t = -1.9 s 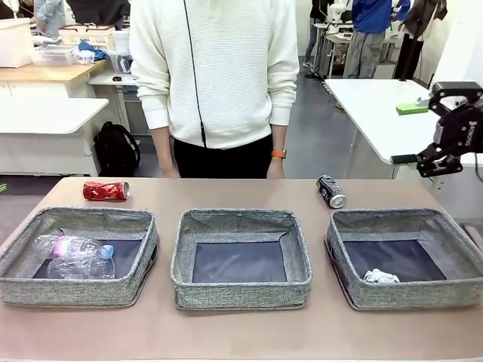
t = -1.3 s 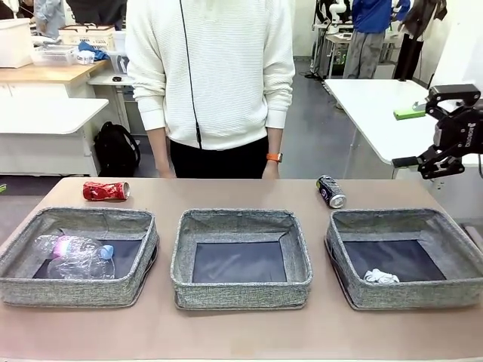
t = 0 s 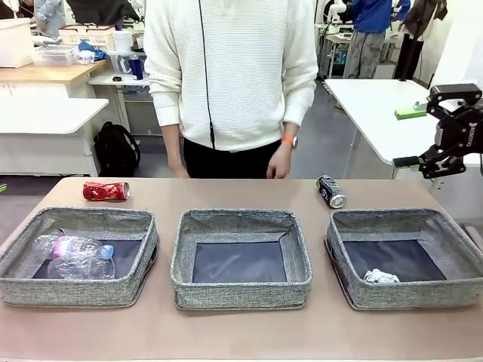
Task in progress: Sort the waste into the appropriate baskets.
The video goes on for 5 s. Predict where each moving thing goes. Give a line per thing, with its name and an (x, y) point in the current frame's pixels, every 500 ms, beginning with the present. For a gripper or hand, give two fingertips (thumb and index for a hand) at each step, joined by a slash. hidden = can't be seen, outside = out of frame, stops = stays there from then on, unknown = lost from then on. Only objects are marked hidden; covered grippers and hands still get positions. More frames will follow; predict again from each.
hand on the right: (269, 177)/(275, 183) (291, 157)/(312, 176) (295, 152)/(321, 173) (294, 151)/(320, 171) (293, 150)/(319, 171) stops
robot's right gripper: (393, 162)/(395, 116) (393, 162)/(395, 116) (393, 162)/(395, 116) (382, 175)/(366, 143) (413, 164)/(376, 163) (416, 159)/(380, 160) (367, 169)/(340, 171) (351, 180)/(327, 184) (347, 190)/(325, 192) (344, 193)/(322, 193) (333, 195)/(329, 195)

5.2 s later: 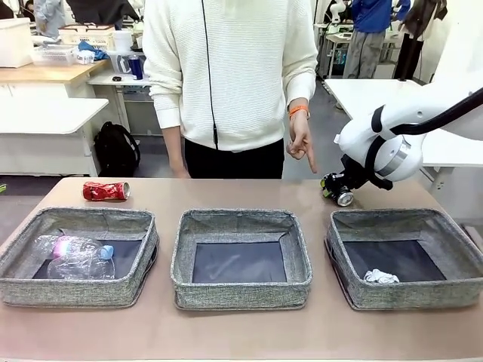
black drink can: (337, 190) (338, 189) (347, 178) (409, 153) (416, 144) (407, 141) (370, 127) (333, 112) (295, 98) (258, 84) (229, 71)
hand on the left: (191, 185)/(186, 195) (190, 185)/(186, 195) (187, 185)/(182, 195) (180, 185)/(174, 196) (177, 186)/(172, 196) (177, 186)/(171, 196) (180, 185)/(175, 196) (184, 185)/(179, 195) (187, 184)/(183, 195) (191, 184)/(186, 194) (194, 183)/(190, 194)
hand on the right: (292, 151)/(315, 173) (291, 150)/(314, 171) (281, 151)/(299, 168) (271, 179)/(280, 191) (267, 187)/(273, 197) (265, 187)/(270, 198) (267, 188)/(272, 198) (269, 188)/(274, 199) (271, 188)/(276, 199) stops
robot's right gripper: (335, 194)/(327, 195) (334, 195)/(326, 195) (338, 190)/(330, 190) (402, 155)/(389, 154) (410, 166)/(394, 166) (402, 153)/(385, 153) (402, 152)/(384, 151) (402, 151)/(384, 150) (366, 123)/(349, 121) (282, 97)/(264, 91) (231, 88)/(210, 85)

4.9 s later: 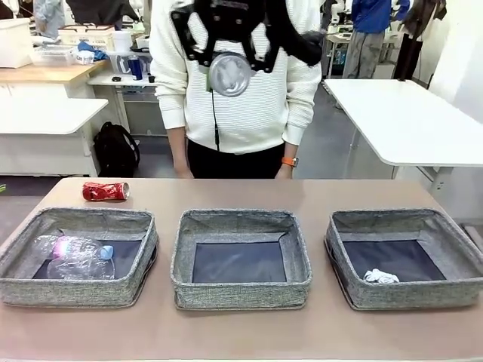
black drink can: (229, 72) (228, 64) (228, 58) (228, 58) (228, 58) (228, 58) (227, 60) (226, 63) (226, 104) (228, 201) (232, 218)
hand on the right: (275, 189)/(280, 200) (275, 189)/(280, 199) (276, 189)/(280, 199) (276, 189)/(281, 199) (270, 180)/(273, 191) (251, 163)/(253, 177) (234, 156)/(238, 175) (232, 157)/(242, 176) (231, 158)/(244, 177) (232, 158)/(244, 177) outside
robot's right gripper: (237, 90)/(216, 86) (237, 68)/(216, 65) (233, 74)/(211, 71) (233, 74)/(212, 71) (233, 74)/(212, 71) (233, 74)/(212, 71) (233, 74)/(212, 71) (233, 74)/(212, 71) (222, 110)/(203, 108) (226, 211)/(211, 208) (229, 222)/(215, 220)

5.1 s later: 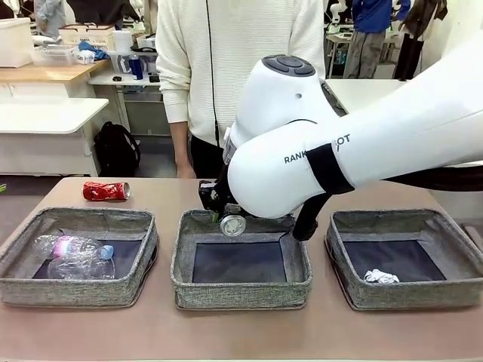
black drink can: (232, 218) (226, 241) (221, 254) (218, 265) stops
hand on the left: (196, 181)/(191, 192) (196, 181)/(191, 192) (193, 182)/(188, 192) (189, 183)/(184, 193) (180, 184)/(175, 195) (176, 184)/(170, 195) (177, 184)/(172, 195) (186, 184)/(181, 194) (195, 183)/(190, 194) (194, 178)/(186, 189) (169, 160)/(153, 172)
hand on the right: outside outside outside outside (257, 179)/(262, 186) (264, 188)/(269, 198) (266, 188)/(271, 199) (272, 189)/(276, 199) (278, 189)/(282, 200) stops
robot's right gripper: (229, 221)/(215, 218) (243, 220)/(205, 213) (245, 221)/(205, 213) (217, 200)/(178, 178) (252, 171)/(234, 116) (319, 173)/(314, 122) (399, 189)/(392, 141) (420, 192)/(414, 145) (414, 194)/(406, 148) stops

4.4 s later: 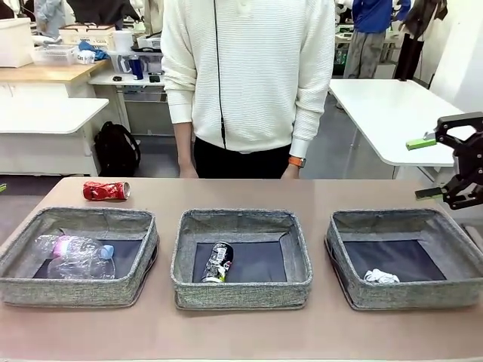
hand on the left: (198, 182)/(193, 192) (174, 163)/(160, 176) (149, 145)/(126, 159) (148, 146)/(125, 161) (149, 147)/(126, 162) (150, 147)/(128, 162) (150, 147)/(128, 162) (151, 148)/(129, 163) (152, 148)/(130, 163) (151, 148)/(130, 164) (152, 150)/(133, 167)
robot's left gripper: outside outside outside (18, 157)/(24, 194) (81, 202)/(71, 199) (80, 200)/(83, 171) (75, 206)/(82, 174) (78, 199)/(85, 168) (82, 175)/(95, 152) (96, 187)/(104, 167) (102, 199)/(109, 180)

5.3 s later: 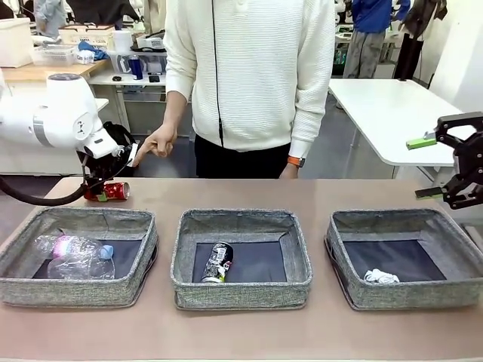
red drink can: (106, 191) (108, 188) (108, 183) (99, 168) (90, 152) (95, 138) (120, 127) (148, 108) (179, 83) (210, 59) (241, 46)
hand on the left: (152, 150)/(133, 167) (153, 151)/(133, 168) (156, 153)/(138, 169) (169, 161)/(159, 172) (183, 168)/(180, 175) (189, 175)/(190, 181) (183, 181)/(180, 190) (184, 183)/(179, 194) (189, 183)/(184, 194) (194, 183)/(189, 194) (198, 182)/(193, 193)
hand on the right: (278, 189)/(282, 199) (279, 189)/(283, 199) (279, 189)/(283, 199) (276, 189)/(281, 199) (273, 189)/(278, 199) (270, 188)/(275, 199) (265, 188)/(270, 199) (266, 188)/(272, 199) (272, 188)/(276, 199) (277, 188)/(281, 199) (279, 189)/(283, 199)
robot's left gripper: (102, 200)/(109, 182) (106, 199)/(109, 191) (108, 197)/(111, 190) (108, 197)/(110, 192) (99, 186)/(100, 182) (96, 154)/(91, 153) (141, 131)/(132, 134) (142, 134)/(132, 136) (172, 125)/(160, 129) (221, 78)/(207, 82) (259, 65)/(245, 69)

